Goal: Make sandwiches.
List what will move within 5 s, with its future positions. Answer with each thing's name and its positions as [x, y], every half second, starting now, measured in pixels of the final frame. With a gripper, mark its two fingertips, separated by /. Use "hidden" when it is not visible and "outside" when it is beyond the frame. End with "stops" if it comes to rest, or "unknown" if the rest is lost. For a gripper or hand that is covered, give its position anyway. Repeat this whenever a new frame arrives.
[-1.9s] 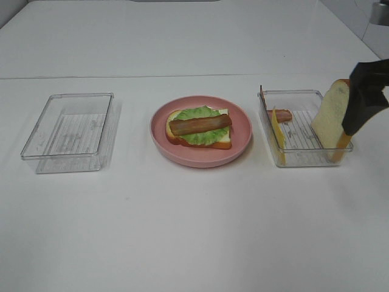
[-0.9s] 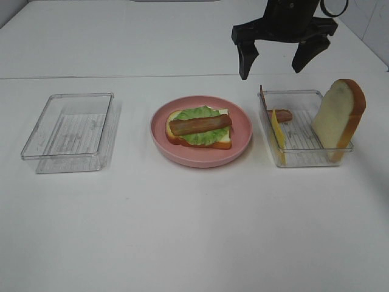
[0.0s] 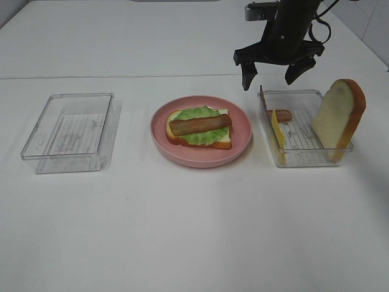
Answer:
bacon strip: [272, 111] [272, 111] [272, 111] [272, 111] [272, 105] [268, 79] [201, 81] [163, 101] [183, 114] [199, 118] [201, 119]
black robot gripper: [246, 91]/[289, 85] [250, 98]/[282, 93] [255, 101]/[275, 99] [260, 103]/[268, 102] [264, 94]/[267, 94] [267, 69]/[270, 69] [205, 72]/[208, 72] [171, 89]/[174, 89] [195, 103]/[198, 103] [200, 110]/[225, 102] [213, 75]/[257, 57]

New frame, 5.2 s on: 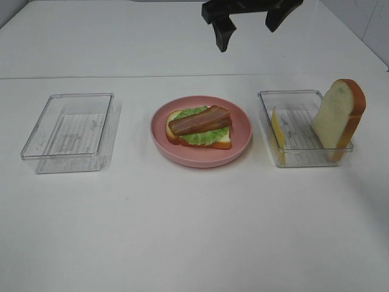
yellow cheese slice: [278, 134] [278, 134] [278, 134] [278, 134] [278, 134] [279, 135] [281, 136] [284, 132] [286, 85] [250, 75] [217, 94]
black robot gripper: [222, 52]/[271, 32] [242, 83]/[293, 65] [255, 120]/[306, 105] [249, 131]/[296, 119] [253, 133]/[297, 124] [259, 136]/[289, 129] [272, 132]/[279, 131] [279, 128]/[283, 128] [285, 79]/[289, 79] [249, 67]/[252, 67] [215, 84]/[219, 84]

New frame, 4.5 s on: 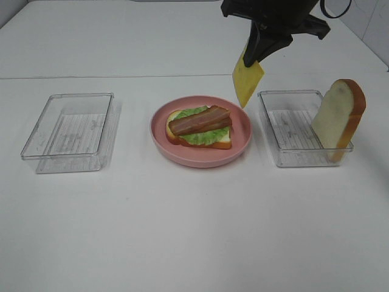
yellow cheese slice: [247, 75] [215, 95] [182, 115] [191, 120] [199, 121] [200, 125] stops
black robot gripper: [246, 66]/[250, 66] [213, 85]/[217, 85] [180, 103]/[184, 103] [198, 115]/[201, 115] [203, 118]/[208, 117] [200, 105]/[241, 94] [265, 55]/[318, 47] [323, 19]/[383, 14] [329, 45]/[387, 42] [330, 87]/[384, 90] [320, 110]/[371, 113]

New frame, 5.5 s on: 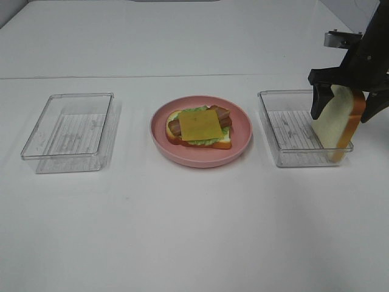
white bread slice: [339, 119] [339, 119] [338, 116] [333, 88] [275, 57] [204, 63] [182, 102] [189, 108] [197, 111] [204, 116] [207, 119]
black robot gripper: [314, 119]/[363, 122] [325, 121]/[357, 119] [331, 117]/[352, 114] [326, 89]/[347, 87] [268, 58]/[289, 60] [197, 64]/[218, 68] [176, 100]/[196, 105] [184, 107]/[202, 112] [188, 110]/[216, 114] [201, 102]/[247, 99] [239, 70]/[291, 55]

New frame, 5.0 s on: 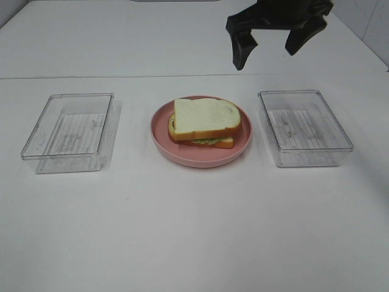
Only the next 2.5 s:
black robot gripper: [239, 70]/[291, 55] [233, 10]/[286, 10] [388, 77]/[388, 72] outside outside outside

